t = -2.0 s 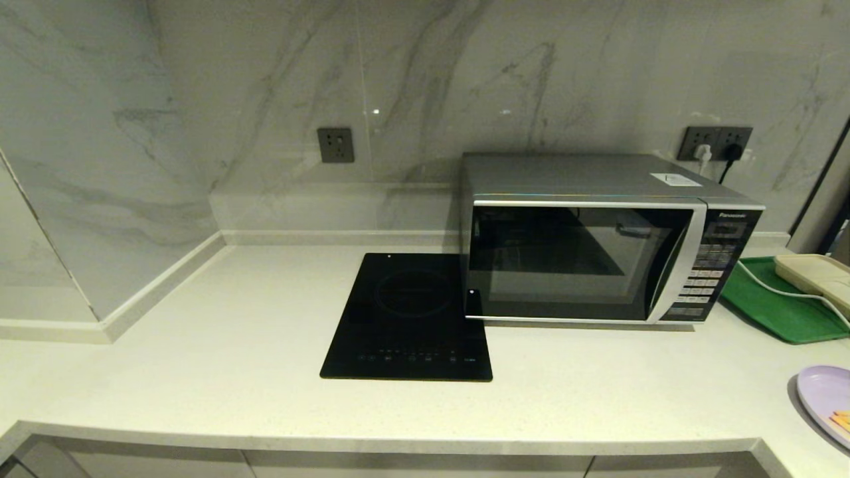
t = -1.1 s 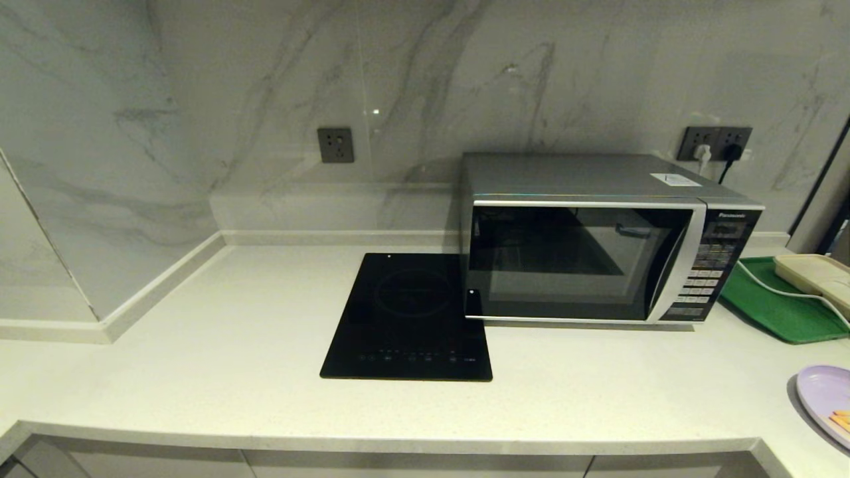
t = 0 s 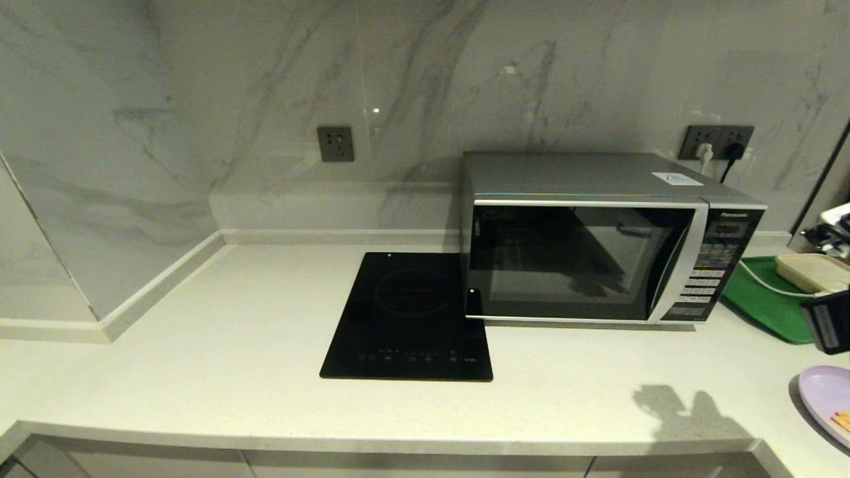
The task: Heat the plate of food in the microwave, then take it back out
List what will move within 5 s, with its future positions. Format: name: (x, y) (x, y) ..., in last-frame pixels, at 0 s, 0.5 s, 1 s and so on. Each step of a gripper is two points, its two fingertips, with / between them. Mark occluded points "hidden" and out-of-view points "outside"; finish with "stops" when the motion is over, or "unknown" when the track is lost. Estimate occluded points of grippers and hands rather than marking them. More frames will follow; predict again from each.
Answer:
robot's right gripper: (820, 296)/(824, 295) (717, 237)/(769, 231) (696, 271)/(775, 278) (681, 274)/(759, 289) (660, 274)/(728, 287) (663, 266)/(724, 279) (677, 266)/(737, 281) (684, 258)/(745, 276) (708, 270)/(776, 296) (690, 268)/(760, 293) (648, 228)/(690, 238)

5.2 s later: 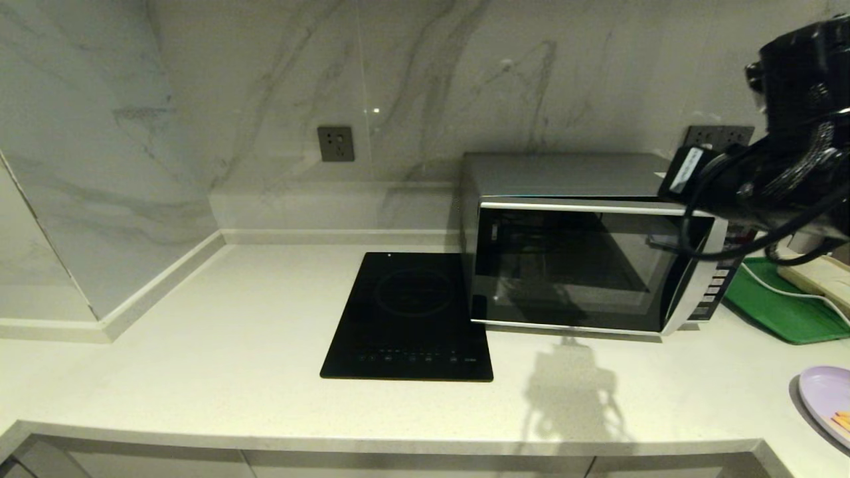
microwave door: (595, 267) (595, 267) (595, 267) (596, 268) (599, 272) (603, 277) (607, 284) (612, 296) (615, 306) (610, 322) (583, 342)
robot's right gripper: (681, 187)/(688, 189) (706, 156)/(707, 157) (675, 174)/(676, 175) (686, 187)/(687, 188) (686, 198)/(687, 199) (689, 202)/(691, 203) (755, 189)/(756, 190) (786, 240)/(787, 242) (765, 267)/(766, 268) (762, 285)/(763, 286) (759, 340)/(760, 340)

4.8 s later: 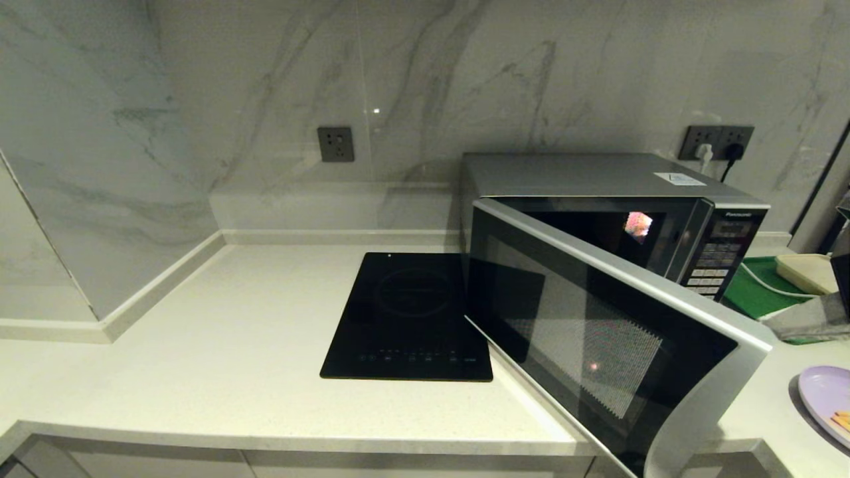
microwave door: (603, 337) (553, 350) (526, 350) (501, 349) (491, 349) stops
robot's right gripper: (759, 326)/(760, 327) (763, 349)/(764, 350) (685, 336)/(686, 336) (537, 336)/(539, 336) (520, 350)/(522, 349) (519, 351)/(521, 350) (610, 300)/(612, 300) outside outside outside outside

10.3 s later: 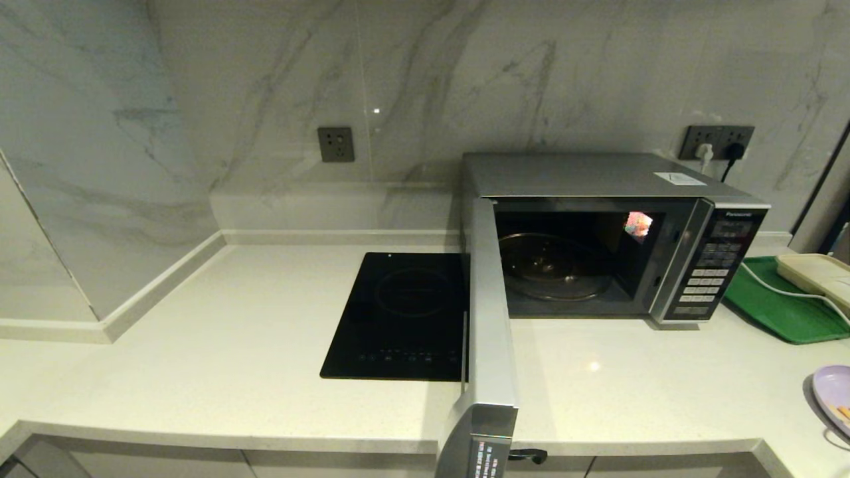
purple plate of fries: (849, 409) (849, 419) (849, 421) (844, 418) (805, 397) (750, 362) (695, 332) (646, 316) (598, 300) (581, 291) (566, 280)
robot's right gripper: outside outside outside outside outside (822, 393)/(824, 395) (750, 372)/(751, 374) (686, 341)/(687, 343) (646, 326)/(647, 328) (622, 313)/(623, 314) (610, 302)/(611, 303)

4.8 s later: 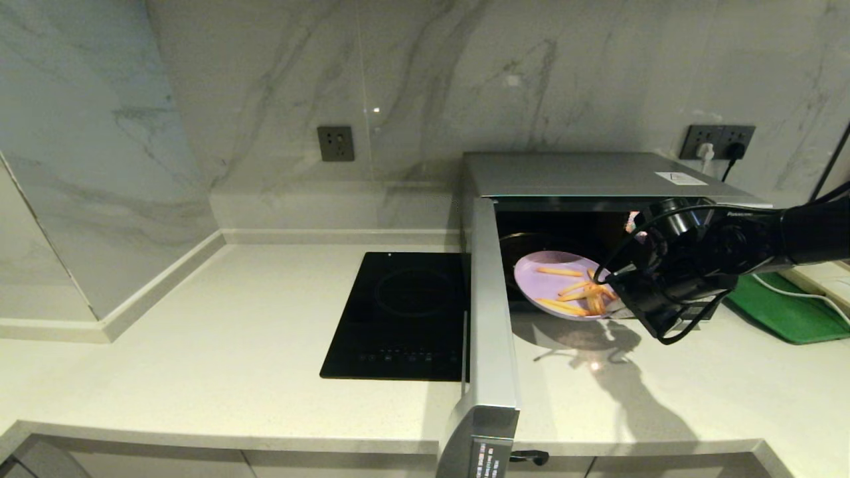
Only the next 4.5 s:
purple plate of fries: (571, 285) (560, 274) (553, 269) stops
robot's right gripper: (615, 309)/(616, 310) (602, 294)/(603, 295) (594, 288)/(595, 289) (593, 280)/(594, 281) (594, 279)/(595, 280) (594, 281)/(595, 282) (587, 274)/(601, 292) (586, 259)/(609, 290) (609, 268)/(638, 303) (712, 329)/(713, 331)

